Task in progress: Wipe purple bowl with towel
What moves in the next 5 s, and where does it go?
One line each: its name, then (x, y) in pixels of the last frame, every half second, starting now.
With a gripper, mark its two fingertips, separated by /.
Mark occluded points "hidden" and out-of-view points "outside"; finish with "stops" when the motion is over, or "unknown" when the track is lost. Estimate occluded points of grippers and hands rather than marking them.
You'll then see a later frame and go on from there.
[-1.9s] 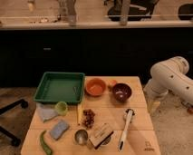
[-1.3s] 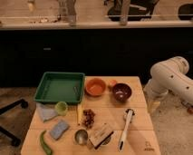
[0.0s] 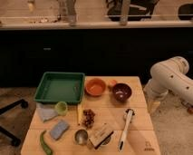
robot's right gripper: (149, 112)/(144, 90) (149, 112)/(144, 90) (149, 112)/(144, 90) (149, 112)/(144, 90) (149, 112)/(144, 90) (149, 113)/(143, 91) (146, 115)/(138, 93) (138, 117)/(127, 96) (128, 118)/(115, 98) (117, 121)/(103, 101) (112, 122)/(97, 103)

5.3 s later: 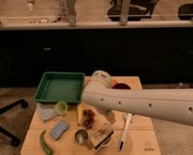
robot's right gripper: (112, 122)/(97, 103) (112, 124)/(98, 105) (105, 120)/(90, 103) (94, 118)/(78, 102) (89, 117)/(73, 103) (89, 117)/(73, 103) (84, 119)/(68, 106) (71, 118)/(54, 107) (61, 120)/(42, 110) (61, 121)/(43, 112) (66, 121)/(48, 112)

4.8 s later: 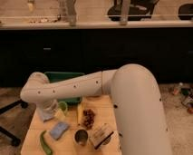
grey towel: (47, 112) (47, 112) (47, 112) (47, 112) (47, 113) (47, 113) (47, 113) (48, 113) (48, 113) (49, 111) (50, 110)
robot's right gripper: (63, 121)/(45, 112) (63, 121)/(45, 113) (49, 120)/(31, 114) (51, 119)/(33, 113) (53, 121)/(36, 115) (50, 120)/(32, 114) (50, 121)/(33, 116) (48, 121)/(37, 118) (41, 120)/(40, 119) (38, 119)/(36, 119) (39, 119)/(37, 119)

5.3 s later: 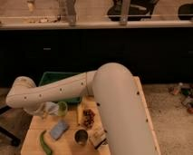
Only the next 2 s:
grey towel: (50, 109) (61, 107) (70, 105) stops
robot's right gripper: (43, 118)/(42, 118) (55, 114)/(53, 114) (63, 112)/(62, 111) stops

